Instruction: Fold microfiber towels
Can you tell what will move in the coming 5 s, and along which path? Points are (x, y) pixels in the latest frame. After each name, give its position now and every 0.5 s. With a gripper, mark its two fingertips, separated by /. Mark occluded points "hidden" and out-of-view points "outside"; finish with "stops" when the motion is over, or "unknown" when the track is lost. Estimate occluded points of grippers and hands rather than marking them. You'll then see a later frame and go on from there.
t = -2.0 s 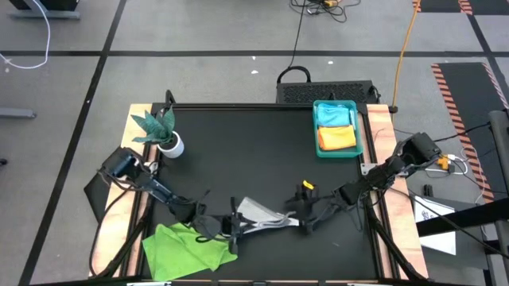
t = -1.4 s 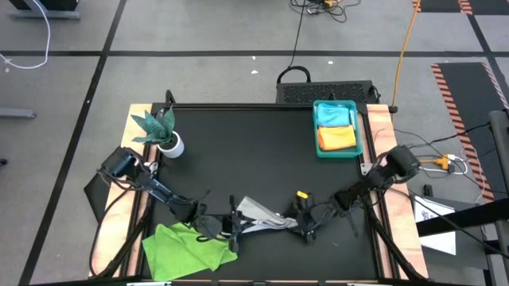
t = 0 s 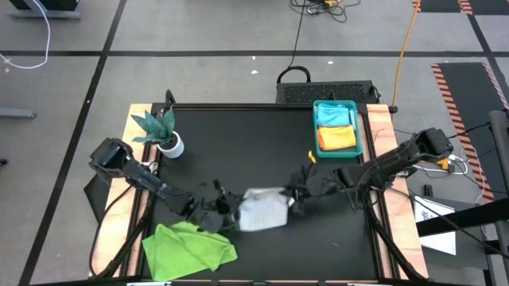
white towel: (263, 209) (258, 191) (259, 193) (258, 193) (258, 195) stops
left gripper: (245, 195)/(246, 199) (239, 179)/(240, 182) (239, 191)/(239, 194) (241, 194)/(242, 197) (241, 193)/(242, 198) (242, 193)/(243, 199) (242, 196)/(242, 203) (242, 200)/(241, 208) (241, 202)/(240, 210) (238, 201)/(237, 207) (236, 200)/(236, 205)
right gripper: (279, 191)/(280, 194) (273, 176)/(273, 179) (272, 180)/(272, 183) (271, 187)/(272, 189) (271, 192)/(272, 195) (270, 197)/(273, 201) stops

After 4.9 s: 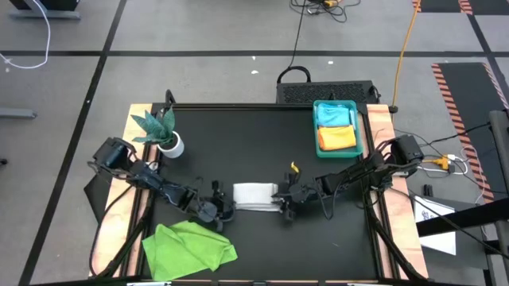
white towel: (256, 197) (256, 197) (256, 196) (256, 196) (256, 196) (256, 198) (254, 200) (250, 203) (247, 205) (245, 207) (242, 209)
left gripper: (235, 200)/(235, 205) (238, 201)/(238, 207) (242, 202)/(242, 210) (241, 198)/(241, 205) (241, 198)/(241, 202) (242, 201)/(241, 203) (238, 203)/(238, 205) (235, 205)/(235, 207) (228, 205)/(229, 208) (221, 205)/(222, 208) (215, 206)/(215, 209)
right gripper: (271, 195)/(272, 203) (270, 200)/(272, 209) (268, 205)/(272, 215) (268, 205)/(272, 215) (268, 204)/(272, 215) (270, 202)/(273, 214) (270, 199)/(272, 213) (270, 199)/(271, 214) (264, 201)/(265, 214) (257, 204)/(258, 213) (250, 206)/(250, 212)

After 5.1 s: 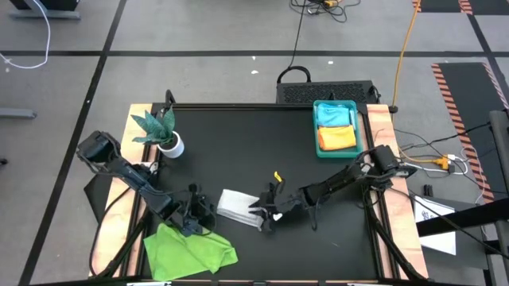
white towel: (242, 209) (244, 209) (252, 209) (255, 208) (254, 208) (254, 208) (258, 204) (274, 190) (300, 165) (327, 141) (339, 134)
left gripper: (213, 206)/(214, 209) (231, 203)/(229, 216) (236, 210)/(235, 216) (239, 205)/(239, 207) (239, 201)/(239, 203) (239, 203)/(239, 206) stops
right gripper: (248, 207)/(249, 212) (254, 205)/(254, 207) (263, 204)/(264, 207) (260, 215)/(261, 220) (251, 215)/(254, 227) (248, 209)/(252, 223) (251, 209)/(252, 216) (265, 198)/(265, 201) (288, 173)/(289, 176) (311, 148)/(312, 151) (322, 142)/(323, 145)

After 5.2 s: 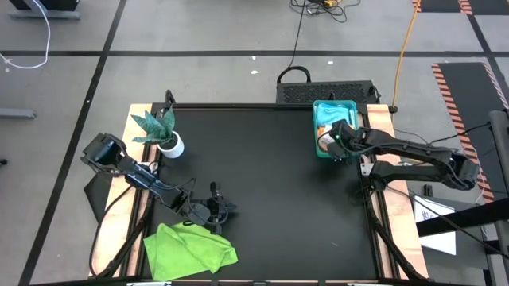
white towel: (340, 137) (340, 137) (342, 140) (343, 140) (342, 141) (342, 141) (341, 141) (341, 141) (340, 141) (336, 143) (328, 149)
teal basket: (337, 129) (337, 129) (337, 129) (337, 129) (337, 129) (337, 129) (337, 129) (337, 129) (337, 129) (334, 131) (328, 135)
yellow towel: (336, 137) (336, 137) (336, 137) (336, 137) (336, 137) (336, 137) (336, 137) (336, 137) (336, 137) (333, 139) (326, 143)
left gripper: (237, 206)/(237, 208) (237, 206)/(237, 208) (237, 206)/(237, 208) (238, 206)/(238, 208) (238, 206)/(238, 208) (238, 205)/(238, 208) (238, 205)/(238, 207) (238, 205)/(238, 207) (238, 205)/(238, 207) (236, 209)/(236, 212) (233, 218)/(233, 224)
right gripper: (323, 145)/(324, 148) (322, 145)/(323, 148) (327, 148)/(330, 152) (324, 146)/(330, 150) (326, 145)/(333, 151) (330, 144)/(336, 151) (333, 144)/(340, 152) (334, 145)/(341, 153) (331, 146)/(337, 154) (320, 149)/(324, 156) (306, 155)/(307, 160)

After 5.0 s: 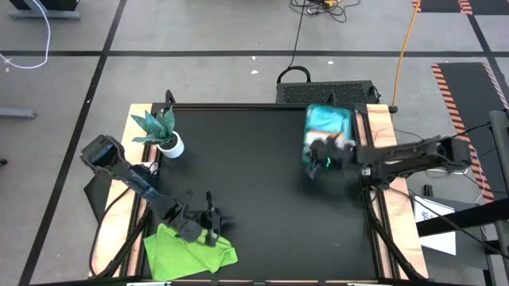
white towel: (328, 149) (301, 176) stops
green towel: (186, 251) (186, 251) (186, 251) (189, 249) (191, 247) (195, 245) (206, 243) (228, 241) (233, 238) stops
teal basket: (328, 135) (304, 162) stops
blue towel: (326, 121) (301, 147) stops
yellow towel: (326, 143) (301, 170) stops
left gripper: (233, 218)/(233, 224) (217, 261)/(213, 269) (212, 264)/(201, 274) (208, 263)/(201, 270) (205, 261)/(201, 266) (205, 259)/(203, 261) (217, 249)/(215, 252) (235, 234)/(233, 238) (245, 222)/(243, 227) (240, 218)/(239, 225) (244, 223)/(243, 234)
right gripper: (306, 155)/(307, 160) (298, 186)/(299, 188) (299, 193)/(301, 197) (298, 194)/(299, 198) (297, 196)/(298, 199) stops

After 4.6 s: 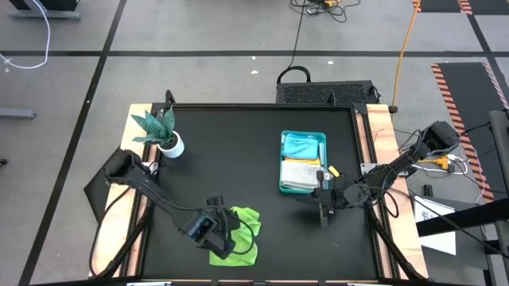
green towel: (235, 238) (235, 238) (235, 238) (237, 236) (239, 233) (237, 229) (239, 214) (232, 209) (226, 211) stops
left gripper: (239, 217)/(237, 225) (246, 224)/(244, 237) (250, 227)/(247, 236) (248, 219)/(247, 222) (238, 213)/(238, 215) (223, 221)/(222, 223) (213, 196)/(212, 198) (197, 208)/(197, 212) (205, 222)/(203, 234) (245, 215)/(242, 228) (248, 209)/(246, 219)
right gripper: (295, 198)/(296, 200) (295, 198)/(296, 200) (295, 198)/(296, 200) (295, 198)/(296, 200) (294, 200)/(295, 203) (292, 203)/(294, 210) (291, 201)/(293, 210) (289, 204)/(293, 215) (287, 206)/(293, 218) stops

